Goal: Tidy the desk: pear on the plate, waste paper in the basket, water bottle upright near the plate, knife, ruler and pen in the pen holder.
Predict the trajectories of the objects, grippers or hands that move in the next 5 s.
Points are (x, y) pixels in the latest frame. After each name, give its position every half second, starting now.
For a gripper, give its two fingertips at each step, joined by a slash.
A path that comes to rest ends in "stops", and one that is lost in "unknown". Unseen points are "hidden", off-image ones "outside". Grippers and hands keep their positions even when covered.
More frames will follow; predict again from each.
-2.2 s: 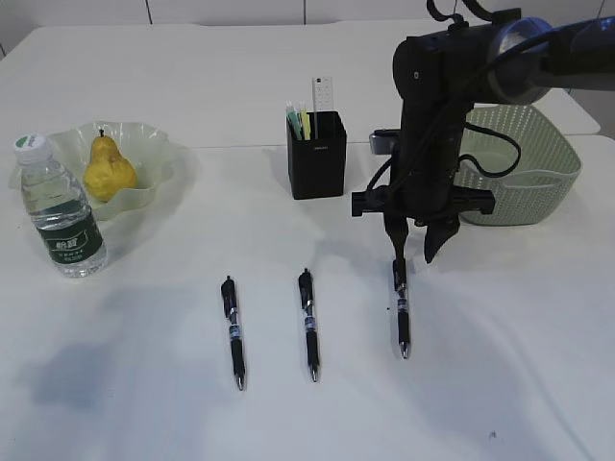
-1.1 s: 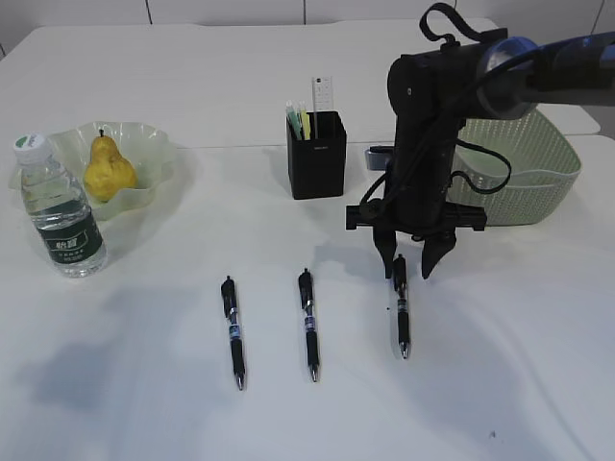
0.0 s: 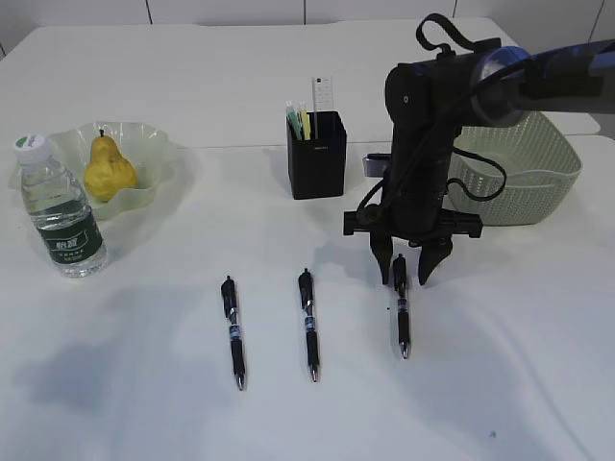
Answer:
robot's right gripper: (387, 280)/(420, 281) (387, 280)/(420, 281) (386, 285)/(420, 286) (388, 285)/(421, 285) (388, 285)/(422, 285) (388, 285)/(417, 286) (391, 286)/(411, 286) (395, 286)/(407, 286) (397, 285)/(407, 285) (397, 286)/(407, 287) (391, 290)/(409, 290)

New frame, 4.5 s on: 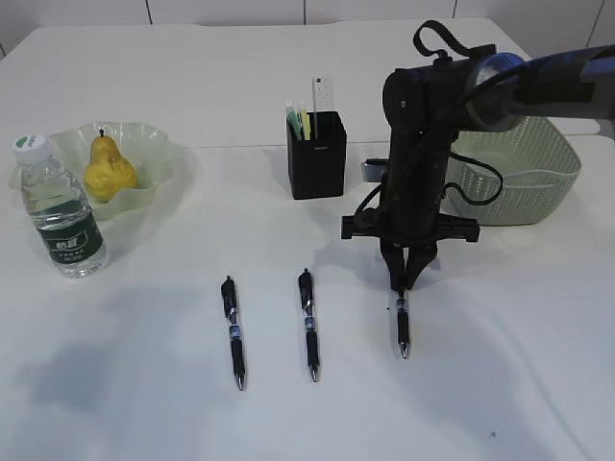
black ballpoint pen: (403, 305) (401, 306) (400, 306) (388, 268) (373, 218) (361, 170) (349, 123) (337, 88) (327, 70) (316, 52) (314, 60)
robot's right gripper: (397, 286)/(407, 287) (391, 290)/(409, 290) (390, 290)/(409, 291) (392, 287)/(403, 287) (368, 202)/(377, 203) (354, 142)/(363, 143) (350, 103)/(359, 102) (336, 57)/(345, 57) (323, 14)/(332, 13) (318, 29)/(326, 27) (313, 31)/(322, 29)

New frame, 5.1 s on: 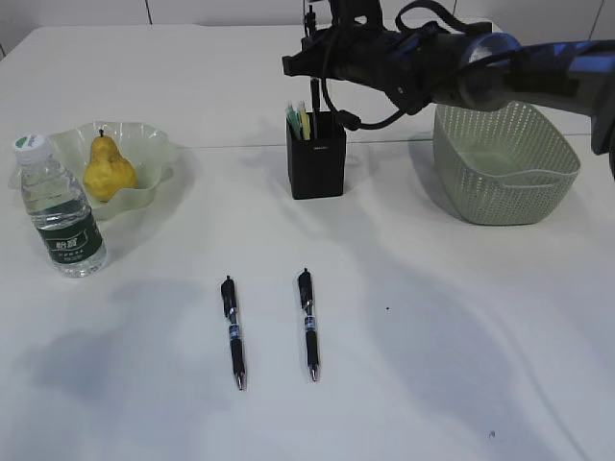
black ballpoint pen: (313, 62) (311, 68) (314, 76) (317, 84) (318, 102) (317, 132) (316, 142) stops
robot's right gripper: (312, 45)/(320, 43) (309, 51)/(317, 49) (316, 65)/(324, 63) (317, 67)/(325, 65) (321, 76)/(329, 74) (319, 76)/(332, 73) (318, 70)/(342, 65) (348, 49)/(374, 45) (358, 80)/(385, 69) (364, 148)/(392, 135) (327, 182)/(360, 181)

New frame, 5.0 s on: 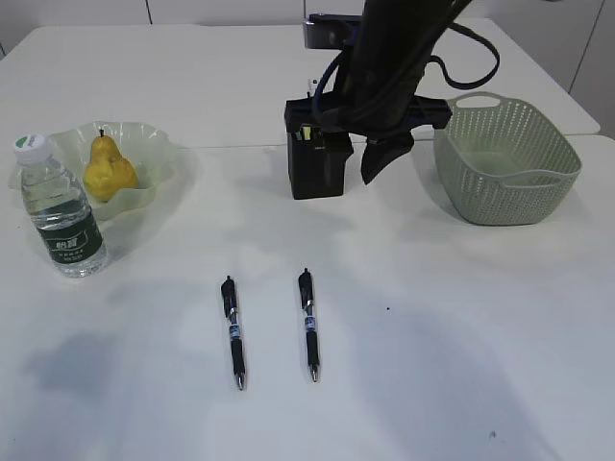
robot's right gripper: (331, 179)/(364, 178) (291, 217)/(325, 221) (288, 258)/(320, 260) (294, 287)/(325, 288) (288, 278)/(319, 280) (288, 277)/(319, 279) (288, 281)/(319, 283) (291, 289)/(322, 291) (293, 295)/(323, 296) (295, 301)/(325, 302) (296, 301)/(327, 301)

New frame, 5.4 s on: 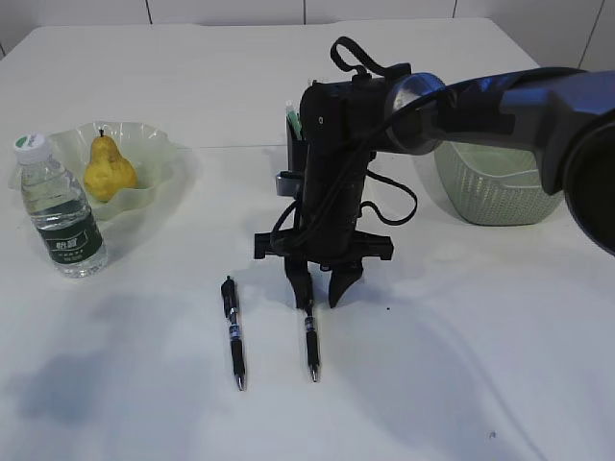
black ballpoint pen: (309, 325) (311, 325) (311, 325) (311, 325) (311, 325) (311, 325) (311, 325) (316, 325) (324, 326) (318, 291) (317, 244)
robot's right gripper: (299, 303)/(329, 303) (304, 305)/(335, 304) (296, 301)/(327, 302) (298, 299)/(329, 299) (301, 298)/(331, 298) (301, 297)/(331, 298) (301, 299)/(331, 299) (307, 299)/(337, 299) (317, 300)/(330, 300) (312, 286)/(325, 286) (299, 225)/(311, 225)

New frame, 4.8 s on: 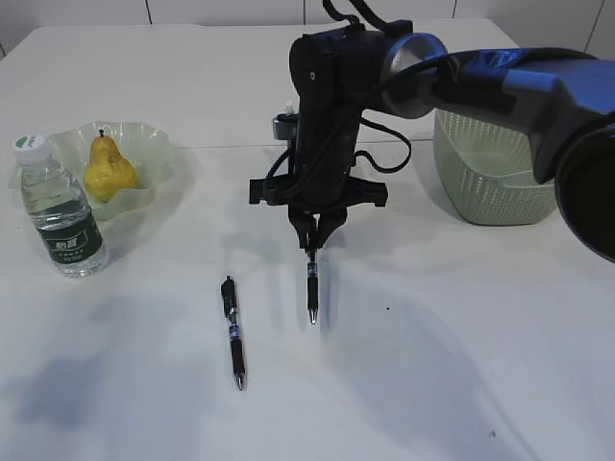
black ballpoint pen: (312, 267) (323, 220) (342, 180) (334, 139) (326, 98) (322, 64) (327, 50) (319, 55) (318, 73) (317, 92) (316, 109)
robot's right gripper: (304, 243)/(317, 244) (303, 206)/(316, 206) (332, 157)/(345, 154) (330, 140)/(342, 138) (312, 78)/(323, 76) (334, 26)/(346, 24) (323, 22)/(334, 20) (316, 31)/(327, 29) (316, 55)/(326, 53) (316, 81)/(327, 79) (314, 86)/(324, 84)

